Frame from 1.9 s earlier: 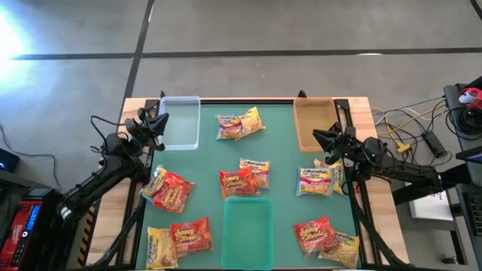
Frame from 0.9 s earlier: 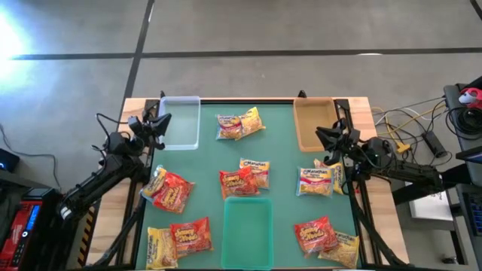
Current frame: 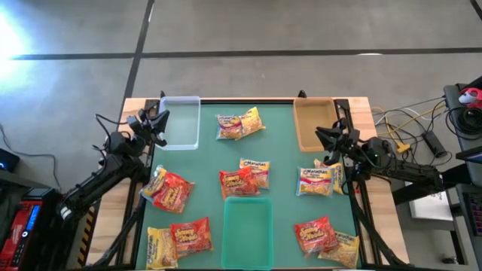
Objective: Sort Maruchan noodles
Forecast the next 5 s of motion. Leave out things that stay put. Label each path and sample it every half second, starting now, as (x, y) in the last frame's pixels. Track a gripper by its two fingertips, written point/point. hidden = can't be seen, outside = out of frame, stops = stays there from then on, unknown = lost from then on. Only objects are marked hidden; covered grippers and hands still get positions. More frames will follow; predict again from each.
robot's left gripper: (169, 111)/(169, 111) (170, 109)/(170, 109) (182, 106)/(182, 106) (190, 109)/(191, 111) (196, 109)/(198, 112) (210, 114)/(211, 116) (217, 123)/(219, 125) (222, 128)/(223, 131) stops
robot's right gripper: (310, 133)/(311, 130) (309, 128)/(309, 126) (291, 125)/(292, 122) (278, 122)/(282, 116) (270, 120)/(275, 115) (260, 121)/(264, 117) (251, 120)/(255, 116) (244, 122)/(250, 119) (241, 124)/(247, 121) (237, 122)/(242, 119) (233, 125)/(239, 122)

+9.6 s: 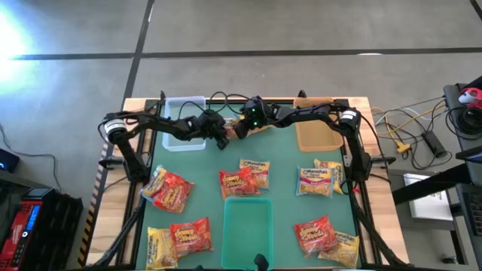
yellow and pink Maruchan noodle packet: (234, 128) (234, 126) (237, 124) (249, 114) (274, 107) (297, 99) (307, 94) (308, 93) (310, 94) (313, 97) (316, 98)
robot's left gripper: (226, 130)/(228, 132) (225, 127)/(226, 129) (220, 121)/(222, 123) (216, 123)/(218, 126) stops
robot's right gripper: (235, 126)/(237, 125) (236, 124)/(237, 124) (240, 119)/(240, 118) (253, 108)/(253, 108) (280, 100)/(280, 100) (302, 90)/(302, 90) (306, 90)/(306, 90) (308, 92)/(308, 92) (311, 95)/(311, 95) (318, 92)/(322, 89) (324, 93)/(328, 90)

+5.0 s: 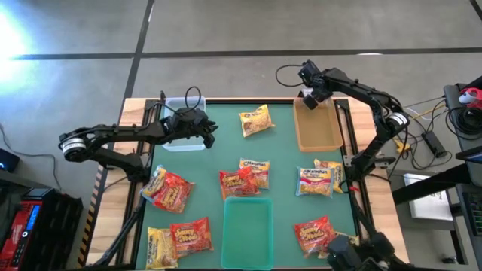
robot's right gripper: (324, 93)/(328, 90) (328, 92)/(332, 89) (328, 93)/(333, 89) (328, 87)/(333, 83) (313, 94)/(318, 89) (314, 97)/(319, 91) (317, 98)/(322, 91) (319, 100)/(322, 97) (317, 101)/(317, 101) (310, 99)/(310, 99) (308, 99)/(310, 95)

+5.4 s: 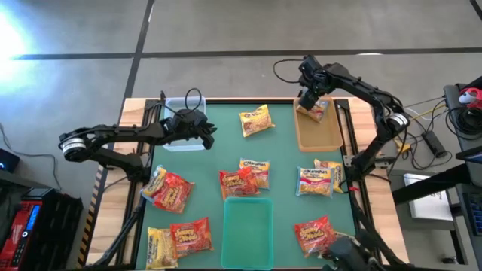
robot's left gripper: (215, 126)/(217, 128) (217, 127)/(218, 129) (223, 136)/(224, 139) (228, 153)/(229, 156) (227, 177)/(228, 180) (225, 184)/(226, 187) (228, 183)/(229, 186) (231, 183)/(232, 187) (232, 183)/(233, 186) (233, 187)/(234, 190) (239, 182)/(240, 185)
robot's right gripper: (312, 96)/(316, 91) (299, 123)/(302, 120) (297, 154)/(299, 151) (272, 164)/(274, 158) (256, 169)/(258, 161) (254, 164)/(258, 156) (250, 173)/(253, 166) (249, 177)/(251, 171) (255, 162)/(258, 157) (255, 157)/(258, 152) (252, 157)/(254, 151)

